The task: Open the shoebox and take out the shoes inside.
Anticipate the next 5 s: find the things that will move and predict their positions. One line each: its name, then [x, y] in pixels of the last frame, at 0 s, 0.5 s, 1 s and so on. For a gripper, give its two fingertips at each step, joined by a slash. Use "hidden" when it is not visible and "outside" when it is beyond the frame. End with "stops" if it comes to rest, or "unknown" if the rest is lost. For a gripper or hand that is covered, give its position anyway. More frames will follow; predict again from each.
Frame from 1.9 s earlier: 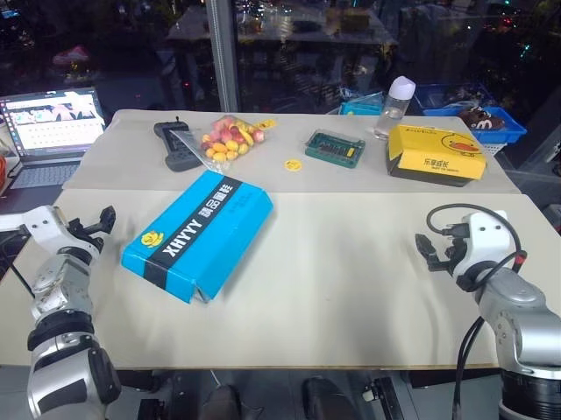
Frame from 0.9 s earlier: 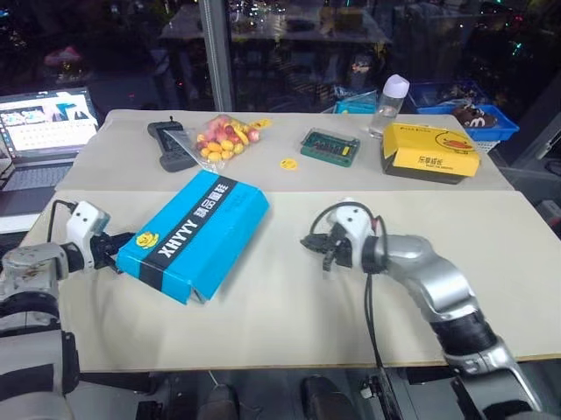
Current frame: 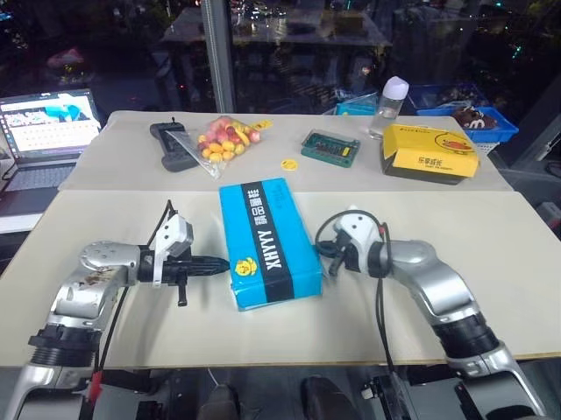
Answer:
blue shoebox: [268, 244] [265, 244] [262, 243] [257, 240] [244, 235] [214, 250] [207, 254] stops
left gripper: [230, 266]/[229, 262] [219, 291]/[218, 288] [209, 316]/[207, 314] [200, 335]/[198, 332] [204, 337]/[202, 334] [203, 337]/[201, 334] [167, 270]/[166, 267] [157, 250]/[152, 236] [157, 256]/[147, 228] stops
right gripper: [309, 249]/[312, 245] [307, 254]/[309, 250] [305, 259]/[306, 255] [294, 252]/[295, 249] [272, 228]/[272, 224] [220, 174]/[220, 171] [237, 184]/[238, 182] [241, 223]/[240, 197] [240, 240]/[240, 208] [240, 240]/[244, 218] [243, 228]/[246, 217]

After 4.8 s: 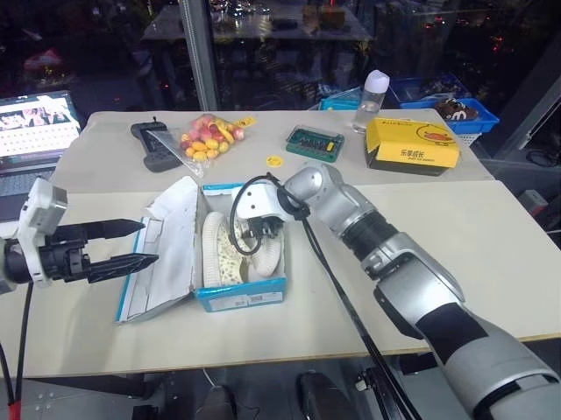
blue shoebox: [207, 254] [210, 251] [213, 248] [210, 248] [218, 243] [240, 237] stops
cream floral shoe: [260, 238] [262, 226] [263, 214] [251, 191] [263, 163] [328, 147] [361, 190] [381, 216] stops
cream floral shoe: [223, 255] [227, 251] [231, 246] [225, 237] [238, 232] [275, 232] stops
left gripper: [160, 257]/[146, 226] [162, 258]/[148, 226] [165, 258]/[151, 227] [167, 255]/[153, 225] [168, 254]/[154, 223] [169, 253]/[156, 221] [175, 251]/[163, 219] [180, 249]/[168, 217] [183, 251]/[170, 220] [185, 254]/[170, 223] [183, 256]/[168, 225]
right gripper: [242, 235]/[245, 224] [245, 216]/[248, 206] [247, 197]/[250, 189] [244, 164]/[246, 159] [268, 134]/[270, 130] [337, 122]/[339, 118] [375, 181]/[380, 174] [352, 189]/[361, 178] [271, 177]/[291, 162] [250, 235]/[275, 216] [256, 237]/[276, 220]

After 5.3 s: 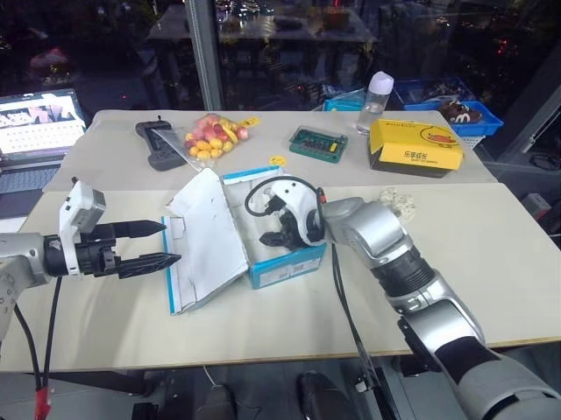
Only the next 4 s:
blue shoebox: [240, 237] [247, 236] [252, 235] stops
cream floral shoe: [381, 216] [381, 216] [381, 216] [381, 216] [381, 216] [383, 214] [391, 207] stops
cream floral shoe: [275, 232] [291, 198] [307, 160] [366, 154] [409, 212] [420, 250] [427, 247] [428, 256] [428, 258]
left gripper: [181, 257]/[167, 227] [182, 255]/[167, 225] [183, 253]/[169, 223] [187, 251]/[174, 220] [197, 252]/[185, 223] [201, 250]/[190, 221] [201, 252]/[190, 223] [203, 258]/[189, 230] [144, 236]/[108, 235]
right gripper: [259, 239]/[277, 223] [278, 201]/[291, 191] [299, 157]/[308, 151] [364, 155]/[370, 149] [411, 228]/[419, 215] [420, 264]/[424, 254] [418, 251]/[424, 237] [389, 218]/[407, 190] [417, 212]/[443, 195]

